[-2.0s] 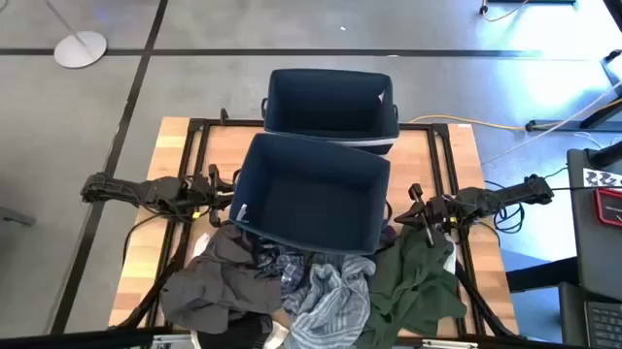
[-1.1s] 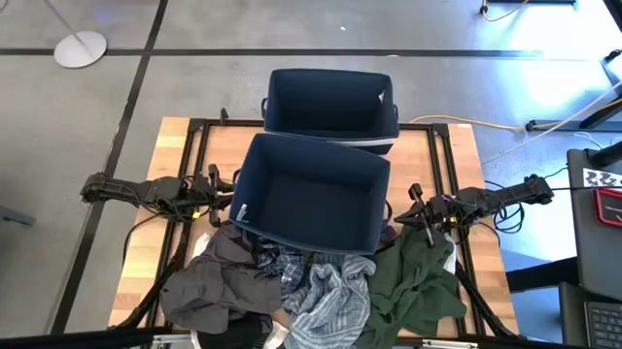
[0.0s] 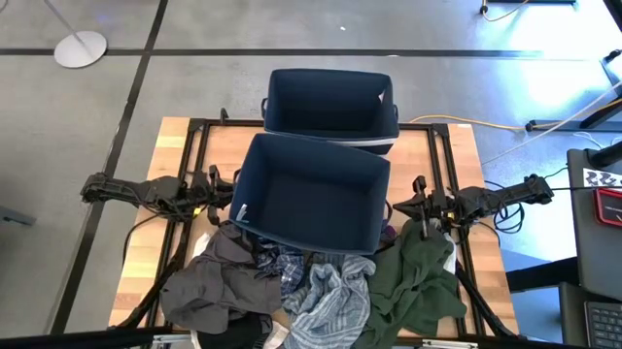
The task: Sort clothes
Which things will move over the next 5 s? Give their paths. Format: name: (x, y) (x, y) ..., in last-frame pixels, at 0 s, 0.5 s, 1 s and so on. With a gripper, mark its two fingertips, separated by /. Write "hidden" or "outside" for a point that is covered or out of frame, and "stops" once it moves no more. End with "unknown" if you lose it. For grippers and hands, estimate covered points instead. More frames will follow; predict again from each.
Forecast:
robot's left gripper: (245, 188)/(245, 193) (236, 178)/(236, 182) (228, 169)/(228, 173) (244, 184)/(243, 189) (237, 250)/(236, 256) (210, 292)/(211, 297) (217, 283)/(221, 290) (208, 280)/(215, 292) (215, 279)/(221, 293) (222, 270)/(228, 283) (231, 283)/(231, 284)

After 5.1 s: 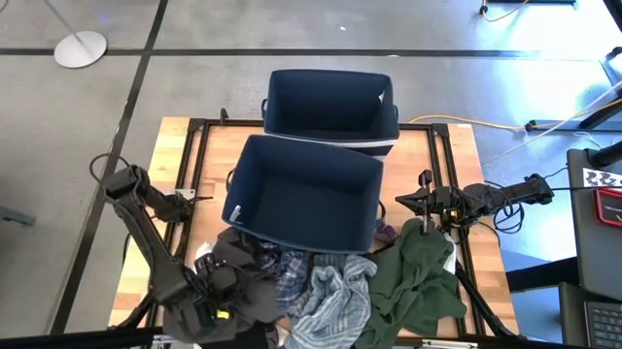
dark gray garment: (223, 287) (234, 287) (248, 285) (265, 249) (276, 181) (287, 178) (277, 204) (267, 229) (268, 227) (270, 225) (276, 220)
robot's left gripper: (234, 287)/(234, 289) (237, 288)/(237, 290) (251, 275)/(250, 278) (253, 187)/(254, 191) (256, 80)/(258, 83) (312, 94)/(315, 97) (313, 160)/(313, 163) (316, 190)/(316, 193) (313, 206)/(314, 211) (306, 188)/(309, 200) (271, 210)/(273, 223)

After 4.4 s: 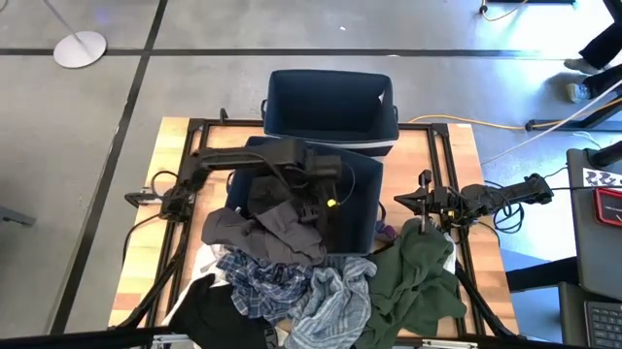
dark gray garment: (268, 226) (274, 221) (280, 216) (288, 213) (295, 211) (295, 212) (295, 212) (296, 214) (296, 220) stops
robot's left gripper: (308, 196)/(310, 207) (278, 200)/(281, 212) (273, 221)/(276, 233) (304, 199)/(306, 209) (305, 198)/(307, 208) (303, 173)/(306, 186) (268, 116)/(276, 126) (276, 124)/(283, 133) (280, 136)/(286, 145) (287, 120)/(294, 130) (267, 176)/(269, 189)
robot's right gripper: (394, 199)/(394, 199) (394, 199)/(394, 199) (394, 199)/(394, 199) (394, 199)/(394, 199) (395, 199)/(395, 199) (396, 190)/(396, 189) (394, 132)/(394, 132) (374, 138)/(374, 138) (375, 142)/(375, 142) (386, 124)/(386, 124) (385, 183)/(385, 183)

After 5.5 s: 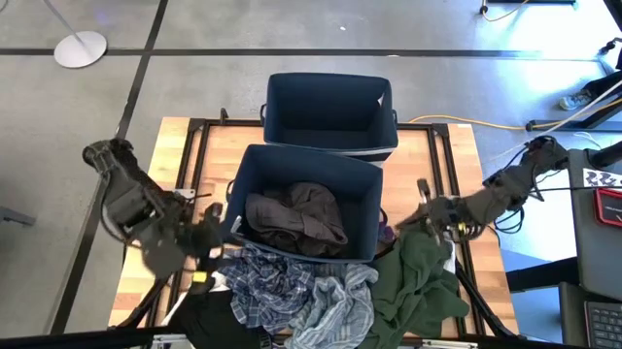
robot's left gripper: (246, 246)/(245, 261) (245, 267)/(244, 282) (238, 278)/(236, 293) (230, 287)/(226, 302) (224, 292)/(220, 307) (226, 290)/(222, 305) (228, 287)/(225, 302) (234, 274)/(233, 289) stops
robot's right gripper: (395, 232)/(395, 232) (386, 275)/(386, 275) (392, 286)/(392, 286) (394, 282)/(396, 277) (392, 293)/(405, 278) (394, 286)/(406, 273) (391, 281)/(401, 270) (394, 280)/(397, 276) (405, 278)/(407, 275) (404, 282)/(406, 280) (400, 291)/(402, 288)

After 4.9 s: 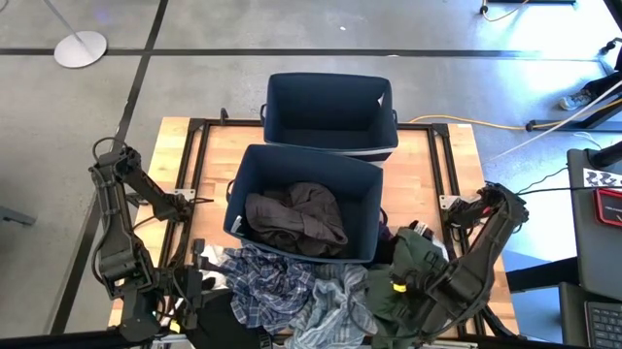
green garment: (405, 288) (385, 290) (374, 286) (368, 288) (362, 290) (363, 290) (363, 290) (363, 290) (363, 289) (360, 284) (359, 261)
pale blue-white shirt: hidden hidden (382, 282) (376, 283) (370, 284) (370, 284) (370, 284) (370, 284) (369, 282) (364, 281) (359, 288)
robot's left gripper: (234, 274)/(233, 289) (234, 274)/(233, 289) (239, 272)/(238, 287) (271, 284)/(270, 299) (299, 282)/(298, 296) (328, 286)/(323, 301) (336, 284)/(330, 299) (349, 277)/(345, 292) (346, 287)/(340, 301) (340, 293)/(340, 293) (326, 285)/(326, 285)
robot's right gripper: (403, 291)/(405, 288) (388, 282)/(390, 279) (383, 273)/(384, 269) (372, 292)/(372, 287) (368, 287)/(368, 281) (368, 287)/(368, 282) (368, 287)/(368, 282) (368, 287)/(367, 281) (367, 283)/(367, 278) (363, 277)/(363, 271) (363, 253)/(364, 247)

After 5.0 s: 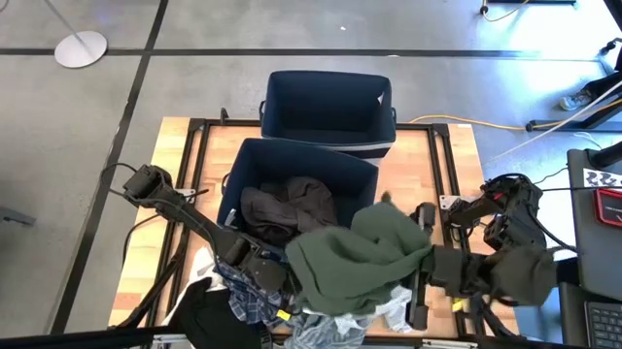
green garment: (359, 261) (357, 211) (320, 188) (301, 187) (305, 196) (297, 209) stops
robot's left gripper: (326, 285)/(326, 285) (328, 287)/(327, 290) (324, 286)/(321, 295) (301, 277)/(296, 291) (248, 234)/(247, 248) (235, 218)/(236, 230) (246, 233)/(247, 246) (249, 227)/(250, 239) stops
robot's right gripper: (363, 253)/(364, 247) (360, 185)/(363, 179) (309, 160)/(312, 156) (299, 176)/(301, 172) (301, 189)/(303, 185) (293, 208)/(295, 203) (295, 214)/(301, 197) (303, 224)/(311, 202) (341, 289)/(345, 261) (369, 308)/(377, 284) (370, 305)/(378, 284)

